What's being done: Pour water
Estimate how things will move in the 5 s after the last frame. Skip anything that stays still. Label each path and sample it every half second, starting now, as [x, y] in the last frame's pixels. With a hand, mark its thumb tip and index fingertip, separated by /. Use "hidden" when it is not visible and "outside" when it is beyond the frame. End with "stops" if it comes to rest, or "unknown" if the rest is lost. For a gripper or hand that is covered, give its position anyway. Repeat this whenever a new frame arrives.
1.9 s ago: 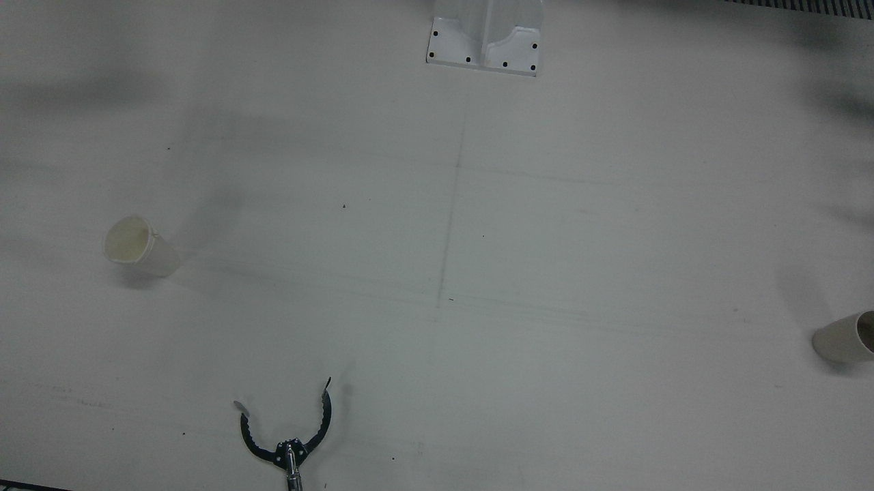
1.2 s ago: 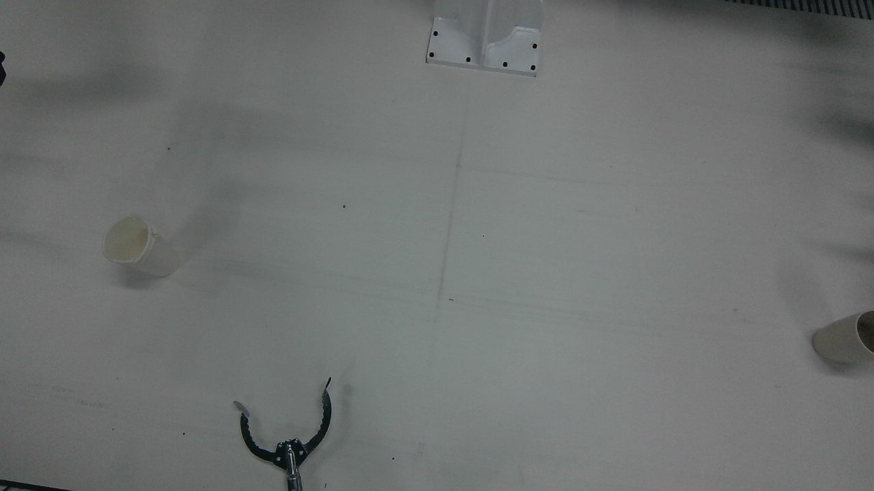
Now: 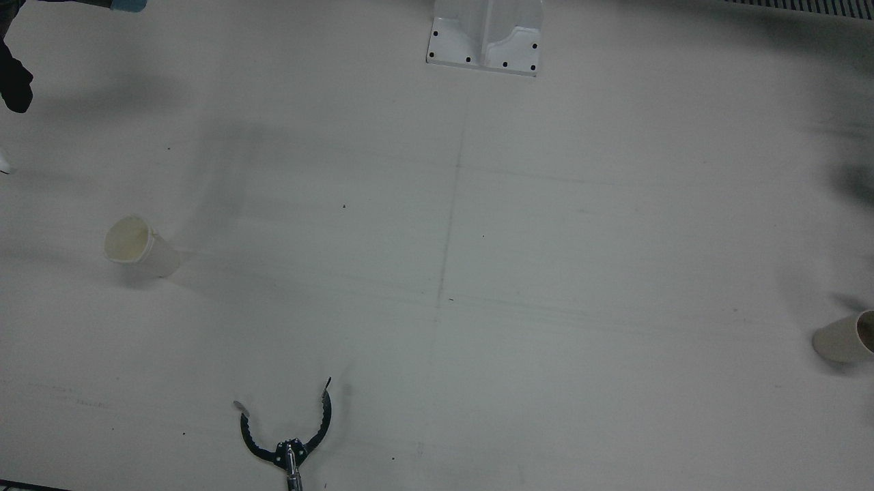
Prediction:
beige paper cup: [851, 337] [850, 337] [849, 337] [850, 336] [853, 330] [856, 324] [857, 314] [856, 301] [857, 301] [861, 299] [866, 297]
left robot hand: outside outside outside outside outside outside outside [107, 217]/[3, 308] [157, 210]/[69, 302] [165, 220]/[103, 297] [164, 233]/[130, 292]
right robot hand: outside [825, 288]/[866, 405] [824, 289]/[864, 404] [824, 291]/[861, 400] [826, 295]/[856, 376] [829, 298]/[851, 353] [828, 295]/[847, 336] [825, 284]/[844, 325] [827, 284]/[846, 325] [832, 281]/[851, 322] [837, 278]/[856, 319]

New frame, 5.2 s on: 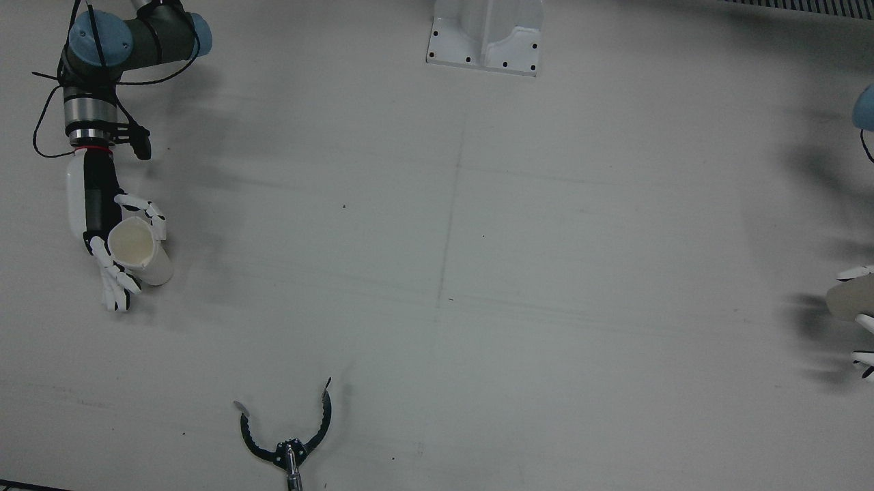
white paper cup: [139, 251] [122, 248] [100, 232] [117, 219] [142, 206] [209, 169] [332, 99] [388, 67] [375, 72] [287, 86] [199, 100]
beige paper cup: [867, 296] [867, 296] [852, 291] [726, 264] [579, 232] [484, 201] [455, 172] [443, 160] [447, 164] hidden hidden
left robot hand: [164, 237]/[139, 291] [144, 237]/[100, 304] [128, 228]/[96, 292] [148, 217]/[124, 280] [174, 206]/[157, 269] [237, 167]/[240, 229] [347, 95]/[386, 153] [397, 62]/[451, 121] [386, 67]/[433, 130] [311, 86]/[321, 147] [237, 104]/[209, 165]
right robot hand: [839, 277]/[858, 318] [838, 277]/[857, 315] [822, 276]/[839, 314] [708, 251]/[705, 283] [576, 221]/[549, 246] [489, 195]/[450, 212] [457, 172]/[425, 183] [445, 163]/[414, 171] [449, 166]/[417, 173] outside outside

